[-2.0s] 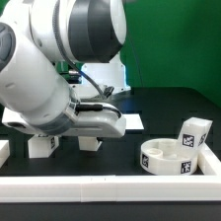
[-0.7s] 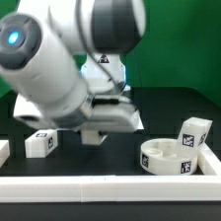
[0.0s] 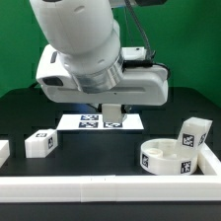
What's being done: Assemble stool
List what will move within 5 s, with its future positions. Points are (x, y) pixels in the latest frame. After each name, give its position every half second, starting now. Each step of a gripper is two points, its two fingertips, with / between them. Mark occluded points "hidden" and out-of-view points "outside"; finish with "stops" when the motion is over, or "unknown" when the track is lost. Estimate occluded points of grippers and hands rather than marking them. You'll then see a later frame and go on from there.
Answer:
white stool leg: (113, 110) (120, 113) (126, 116) (131, 121) (134, 121) (136, 121) (139, 123) (144, 119) (144, 118) (144, 117) (147, 116)
round white stool seat: (169, 157) (169, 157) (169, 157) (169, 157) (169, 157) (169, 157) (168, 154) (167, 152) stops
white stool leg: (193, 137) (193, 137) (193, 137) (193, 137) (193, 137) (193, 137) (190, 135) (189, 133) stops
gripper: (104, 111)/(122, 111) (108, 110)/(127, 110) (113, 112)/(134, 111) (119, 112)/(140, 111) (122, 109)/(144, 108) (127, 107)/(148, 106) (129, 113)/(150, 113) (133, 110)/(154, 110) (133, 101)/(154, 101) (133, 105)/(153, 105) (138, 101)/(158, 101)

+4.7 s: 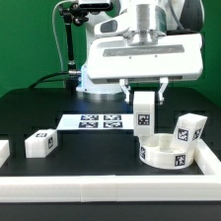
white stool leg: (144, 117) (149, 116) (151, 120) (151, 124) stops
gripper: (134, 104)/(154, 104) (140, 102)/(160, 102) (142, 108)/(162, 107) (142, 112)/(161, 111) (142, 112)/(161, 111) (134, 113)/(168, 112) (129, 109)/(166, 107) (112, 99)/(149, 96) (121, 99)/(157, 96) (121, 101)/(157, 98) (131, 101)/(164, 103)

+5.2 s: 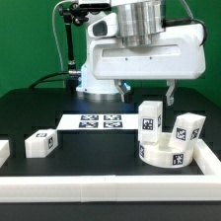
white stool leg: (187, 132) (187, 132) (187, 132) (186, 133) (184, 134) (183, 134) (181, 136) (178, 137) (175, 138) stops
gripper: (131, 102)/(164, 103) (132, 109)/(166, 111) (139, 111)/(157, 112) (140, 110)/(156, 112) (144, 110)/(154, 113) (149, 110)/(152, 114) (151, 110)/(149, 115) (155, 109)/(148, 115) (157, 109)/(147, 115) (162, 101)/(148, 112) (157, 100)/(155, 110)

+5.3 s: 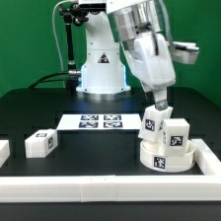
white stool leg: (154, 125) (154, 125) (154, 125) (154, 125) (154, 125) (154, 125) (150, 126) (150, 126) (149, 127) (150, 127) (163, 125)
white stool leg: (175, 138) (175, 138) (175, 138) (175, 138) (175, 138) (175, 138) (174, 137) (174, 137) (170, 138) (161, 140) (152, 138)
gripper: (152, 101)/(161, 108) (145, 103)/(173, 105) (141, 104)/(176, 103) (142, 108)/(176, 101) (141, 110)/(171, 102) (136, 116)/(161, 109) (142, 116)/(155, 112) (140, 115)/(156, 112) (136, 115)/(155, 113) (139, 114)/(158, 113) (156, 111)/(171, 113)

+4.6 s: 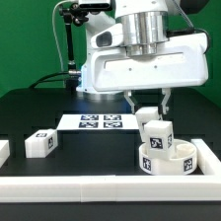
white stool leg: (150, 127) (166, 125) (169, 125) (171, 125) (174, 125) (176, 124) stops
white stool leg: (159, 141) (150, 137) (148, 135) (146, 133) (147, 130) stops
gripper: (142, 114)/(160, 113) (159, 111)/(174, 113) (164, 111)/(175, 114) (169, 110)/(175, 114) (175, 110)/(176, 114) (175, 108)/(178, 115) (172, 100)/(186, 106) (165, 101)/(195, 102) (162, 102)/(199, 100) (156, 107)/(192, 101) (161, 105)/(188, 99)

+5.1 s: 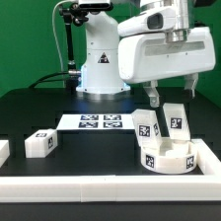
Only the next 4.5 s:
white stool leg: (177, 124) (177, 124) (177, 124) (177, 124) (177, 124) (177, 124) (177, 124) (179, 123) (181, 123) (183, 123)
round white stool seat: (169, 156) (169, 156) (169, 156) (169, 156) (169, 156) (168, 156) (167, 156) (166, 154) (167, 153) (167, 152)
white stool leg: (147, 129) (147, 129) (147, 129) (147, 129) (147, 129) (146, 130) (145, 129) (146, 127) (147, 127) (150, 125)
gripper: (160, 105)/(184, 100) (164, 101)/(183, 95) (168, 106)/(184, 99) (172, 110)/(183, 103) (178, 118)/(190, 110) (180, 117)/(187, 113) (178, 117)/(186, 113) (174, 117)/(190, 115) (174, 117)/(193, 115) (174, 116)/(194, 116)

